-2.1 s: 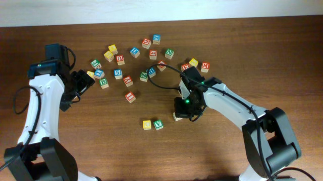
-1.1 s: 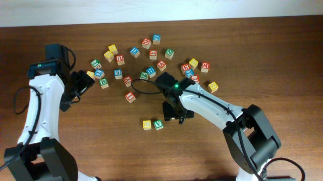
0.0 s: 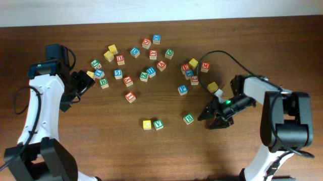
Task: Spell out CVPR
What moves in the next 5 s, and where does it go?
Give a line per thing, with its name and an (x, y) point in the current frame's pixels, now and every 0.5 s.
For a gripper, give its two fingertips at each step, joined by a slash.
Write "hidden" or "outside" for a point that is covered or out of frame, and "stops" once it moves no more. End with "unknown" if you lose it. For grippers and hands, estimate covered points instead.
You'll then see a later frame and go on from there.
green R block: (188, 119) (187, 118) (181, 117) (176, 123) (170, 123) stops
robot's left gripper: (71, 105)/(89, 87) (71, 105)/(89, 87) (71, 105)/(89, 87) (71, 105)/(89, 87) (71, 105)/(89, 87) (85, 93)/(108, 82) (91, 89)/(114, 80) (103, 83)/(123, 71) (154, 60)/(174, 47) (159, 70)/(169, 62) (155, 68)/(164, 62)
robot's right gripper: (201, 120)/(209, 126) (193, 124)/(193, 124) (175, 115)/(175, 115) (181, 124)/(181, 124) (179, 124)/(179, 124) (251, 81)/(277, 91) stops

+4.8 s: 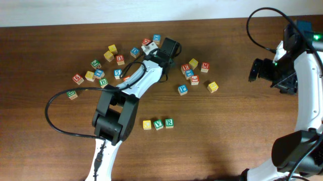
red A block: hidden hidden hidden hidden hidden hidden hidden (174, 99) hidden hidden (186, 123)
robot's left gripper: (156, 67)/(165, 61) (156, 68)/(163, 63) (156, 65)/(167, 62) (158, 65)/(165, 63) (157, 66)/(165, 65) (159, 66)/(167, 65) (161, 64)/(166, 64) (160, 68)/(166, 67) (179, 119)/(185, 119) (182, 120)/(189, 120) (141, 88)/(163, 83)

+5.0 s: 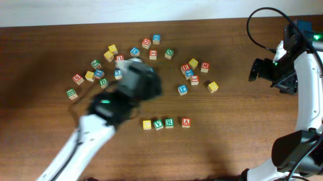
red A block: (186, 123) (186, 123) (186, 123) (180, 123) (176, 124) stops
robot's left gripper: (141, 88)/(163, 83) (117, 119)/(117, 119) (132, 128)/(132, 128) (147, 127)/(147, 127) (147, 126)/(147, 126) (139, 124)/(139, 124) (141, 114)/(141, 114) (149, 119)/(149, 119) (152, 119)/(152, 119) (142, 127)/(142, 127) (145, 122)/(145, 122)
robot's right gripper: (250, 80)/(276, 90) (231, 90)/(248, 97) (194, 122)/(194, 122) (183, 124)/(183, 124) (181, 125)/(181, 125) (180, 127)/(181, 127) (179, 129)/(180, 129) (194, 126)/(195, 126) stops

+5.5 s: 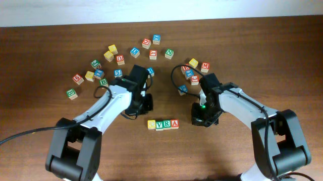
robot's left gripper: (147, 112)/(147, 112) (151, 118)/(151, 118) (152, 120)/(152, 120) (132, 126)/(132, 126) (148, 127)/(148, 127) (141, 123)/(141, 123) (105, 104)/(130, 98) stops
robot's right gripper: (193, 124)/(194, 124) (194, 125)/(195, 125) (194, 125)/(195, 125) (186, 122)/(187, 122) (182, 124)/(183, 124) (198, 128)/(198, 128) (227, 138)/(253, 141) (229, 140)/(255, 143) (237, 136)/(261, 143) (236, 129)/(260, 134) (223, 115)/(240, 103)

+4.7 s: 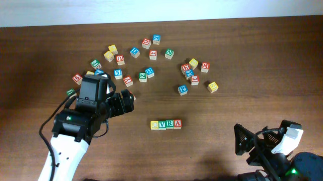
green R block: (170, 124) (170, 124) (170, 124) (170, 124) (170, 124) (170, 124) (170, 124) (175, 124) stops
red A block: (178, 124) (178, 124) (178, 124) (201, 114) hidden hidden hidden (216, 108) (216, 108) (216, 108) hidden
blue P block: (183, 90) (183, 90) (183, 90) (183, 90) hidden hidden hidden hidden hidden hidden (170, 118)
robot's right gripper: (236, 125)/(260, 129) (192, 91)/(208, 93) (183, 121)/(195, 123) (193, 120)/(203, 123) (174, 117)/(189, 115) (173, 123)/(184, 123) (172, 124)/(183, 123) (185, 120)/(196, 120) (174, 88)/(186, 86) (173, 101)/(178, 101) (163, 119)/(168, 119)

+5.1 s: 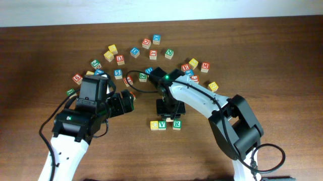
green R block: (177, 125) (181, 132) (181, 132) (181, 132) (181, 132) hidden hidden (183, 125) stops
blue P block: (170, 118) (174, 124) stops
robot's left gripper: (105, 105)/(130, 98) (105, 105)/(130, 98) (105, 105)/(130, 98) (105, 105)/(130, 98) (105, 105)/(130, 98) (105, 105)/(130, 98) (105, 105)/(130, 98) (105, 105)/(130, 98) (108, 114)/(133, 108) (134, 129)/(135, 129) (135, 132)/(135, 132)
robot's right gripper: (166, 120)/(171, 119) (170, 126)/(175, 126) (175, 100)/(184, 101) (201, 91)/(214, 92) (185, 138)/(186, 138) (180, 141)/(180, 141) (181, 133)/(181, 133) (202, 120)/(205, 122) (206, 114)/(223, 122) (200, 123)/(202, 124) (192, 124)/(192, 124)

